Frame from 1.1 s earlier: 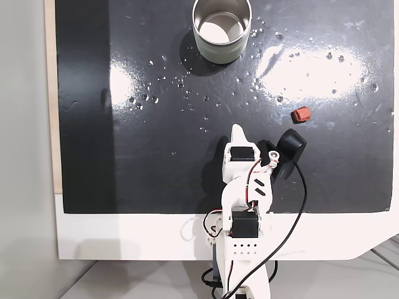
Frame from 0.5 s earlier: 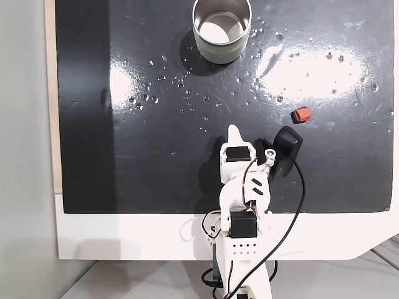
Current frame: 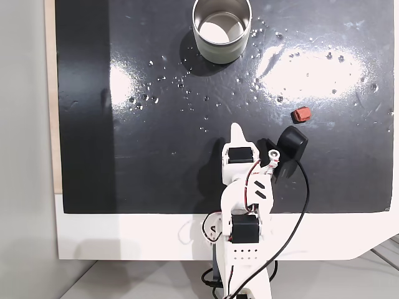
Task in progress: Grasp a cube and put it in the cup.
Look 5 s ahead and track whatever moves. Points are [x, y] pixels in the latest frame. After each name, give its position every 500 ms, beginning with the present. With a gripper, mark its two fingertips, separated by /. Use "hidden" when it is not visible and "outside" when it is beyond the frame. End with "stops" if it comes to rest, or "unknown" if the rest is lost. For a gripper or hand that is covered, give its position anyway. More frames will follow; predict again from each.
gripper: [238, 125]/[238, 125] [264, 113]/[264, 113] [311, 119]/[311, 119] [310, 120]/[310, 120] [303, 126]/[303, 126] [305, 124]/[305, 124] [312, 124]/[308, 100] [309, 122]/[305, 98] [305, 123]/[301, 102] [303, 125]/[300, 111] [302, 127]/[300, 119]

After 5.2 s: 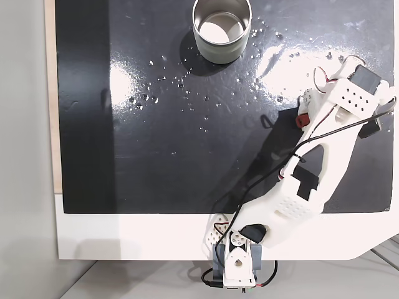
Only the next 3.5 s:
red cube: [304, 120] [304, 108] hidden hidden hidden hidden hidden hidden
gripper: [303, 128]/[301, 120] [305, 114]/[303, 105] [308, 110]/[307, 100] [295, 71]/[294, 60] [257, 37]/[256, 26] [224, 24]/[224, 13] [216, 18]/[215, 6] [218, 26]/outside

